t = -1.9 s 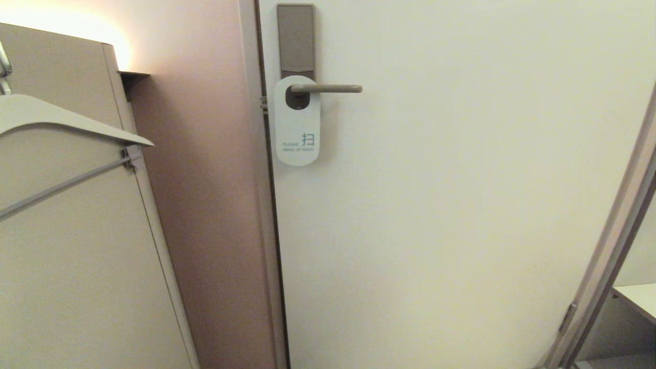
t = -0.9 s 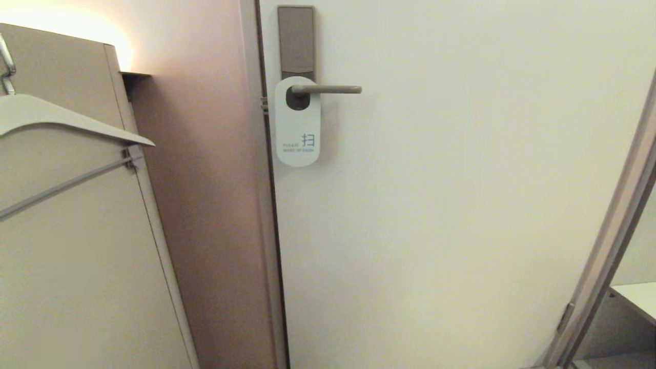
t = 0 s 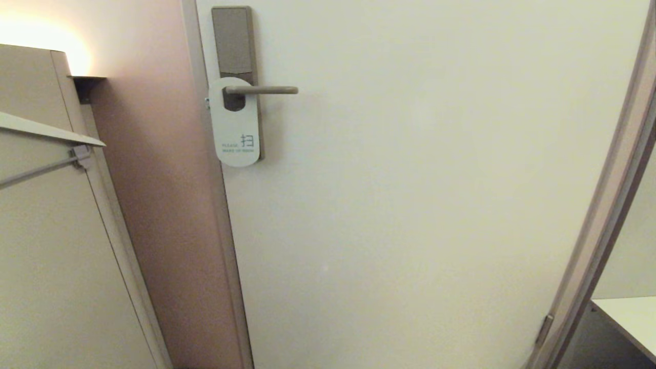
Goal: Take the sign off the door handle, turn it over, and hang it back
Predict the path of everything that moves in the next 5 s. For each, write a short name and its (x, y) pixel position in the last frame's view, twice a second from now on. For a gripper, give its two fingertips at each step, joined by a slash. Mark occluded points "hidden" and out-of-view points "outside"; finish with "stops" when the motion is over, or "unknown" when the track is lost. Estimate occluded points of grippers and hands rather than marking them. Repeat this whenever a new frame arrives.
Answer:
white door hanger sign: (235, 122) (222, 122) stops
robot's left gripper: outside outside outside outside (1, 335)/(2, 336) (70, 206)/(71, 206) (128, 168)/(129, 168) (154, 166)/(155, 166) (169, 153)/(170, 153) (174, 147)/(175, 147) (174, 152)/(193, 148)

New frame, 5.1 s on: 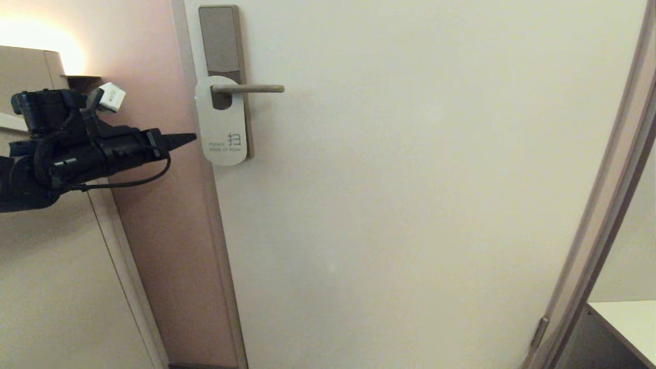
robot's left gripper: (174, 148)/(196, 144) (187, 143)/(210, 138) (194, 149)/(216, 144) (208, 147)/(229, 143) (220, 148)/(240, 145) (226, 144)/(244, 143) (227, 142)/(246, 143) (232, 144)/(250, 144) (236, 143)/(245, 143) (238, 140)/(239, 140) (233, 130)/(233, 130)

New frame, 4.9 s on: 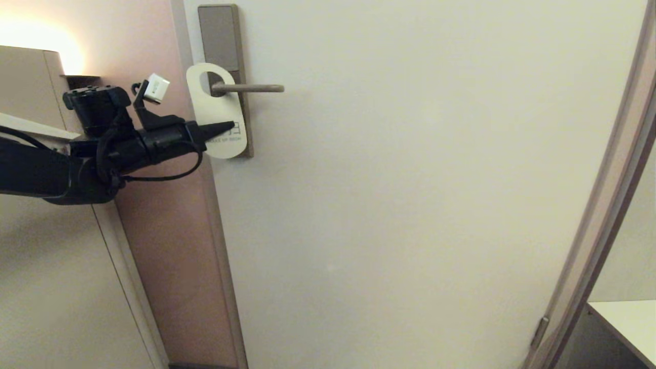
white door hanger sign: (216, 111) (227, 111) (247, 115) (260, 119) (266, 119) (273, 114) (281, 111) (277, 106) (251, 96) (251, 90) (251, 84)
robot's left gripper: (233, 131)/(234, 131) (243, 131)/(243, 131) (260, 137)/(261, 137) (271, 142)/(272, 142) (279, 141)/(279, 141) (286, 135)/(287, 135) (296, 134)/(297, 134) (296, 130)/(296, 130) (275, 137)/(275, 137) (261, 188)/(262, 189) (269, 143)/(270, 143)

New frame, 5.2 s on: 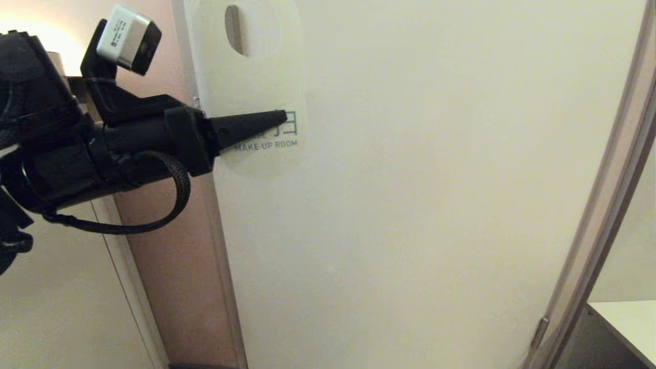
white door hanger sign: (251, 82) (295, 84) (322, 83) (335, 84) (356, 77) (376, 74) (395, 68) (412, 74) (421, 74) (434, 69) (453, 63)
robot's left gripper: (283, 129)/(284, 129) (318, 125)/(318, 125) (337, 130)/(338, 129) (352, 132)/(353, 132) (374, 127)/(374, 127) (391, 121)/(391, 121) (406, 112)/(407, 112) (420, 120)/(421, 120) (429, 119)/(430, 119) (438, 114)/(439, 114) (459, 108)/(460, 108)
robot's right gripper: outside outside outside outside (651, 216)/(651, 215) (601, 205)/(601, 204) (579, 197)/(579, 196) (547, 168)/(547, 167) (528, 182)/(533, 164) (517, 184)/(522, 158) (497, 151)/(506, 124)

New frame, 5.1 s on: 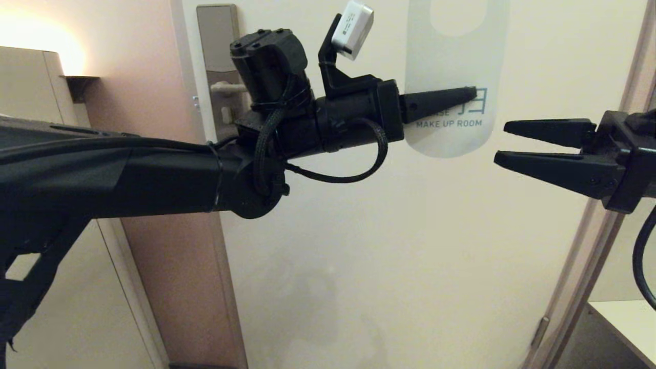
white door hanger sign: (455, 63) (481, 60) (497, 64) (510, 68) (518, 69) (525, 70) (532, 73) (531, 76) (525, 80) (519, 84) (514, 91)
robot's left gripper: (463, 107)/(464, 106) (488, 108)/(489, 108) (505, 112)/(507, 112) (513, 115)/(515, 115) (523, 117)/(525, 117) (527, 119)/(529, 119) (542, 127)/(544, 127) (540, 133)/(542, 133) (534, 138)/(537, 138) (509, 131)/(545, 132) (450, 140)/(493, 143)
robot's right gripper: (494, 152)/(504, 124) (487, 165)/(494, 131) (497, 166)/(501, 129) (505, 177)/(507, 136) (509, 177)/(510, 135) (510, 162)/(510, 145) (514, 158)/(514, 156) (515, 158)/(515, 157) (514, 163)/(514, 161) (513, 164)/(513, 163) (511, 178)/(511, 177)

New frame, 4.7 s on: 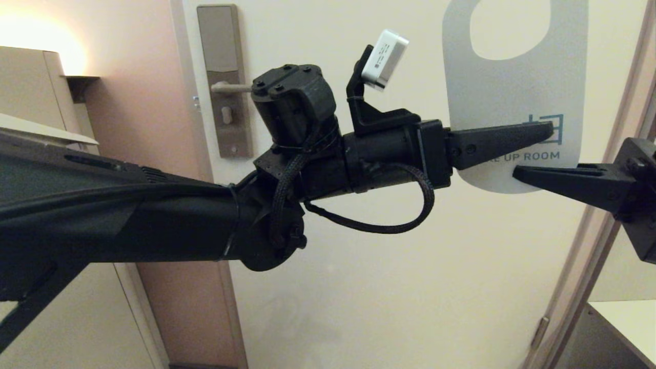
white door hanger sign: (516, 88) (513, 93) (531, 92) (563, 96) (596, 119) (608, 136) (611, 143) (616, 145) (631, 149) (649, 154) (654, 161)
robot's left gripper: (490, 139)/(535, 142) (413, 143)/(450, 143) (335, 127)/(358, 126) (230, 162)/(251, 181) (136, 253)/(165, 285) (59, 338)/(120, 349) outside outside outside outside outside
robot's right gripper: (512, 167)/(512, 166) (513, 175)/(513, 174) (527, 166)/(527, 165) (558, 163)/(558, 162) (593, 186)/(594, 186) (605, 203)/(606, 203) (605, 211)/(605, 211) (607, 217)/(608, 216) (622, 222)/(623, 222) (643, 232)/(644, 231) (652, 242)/(653, 241)

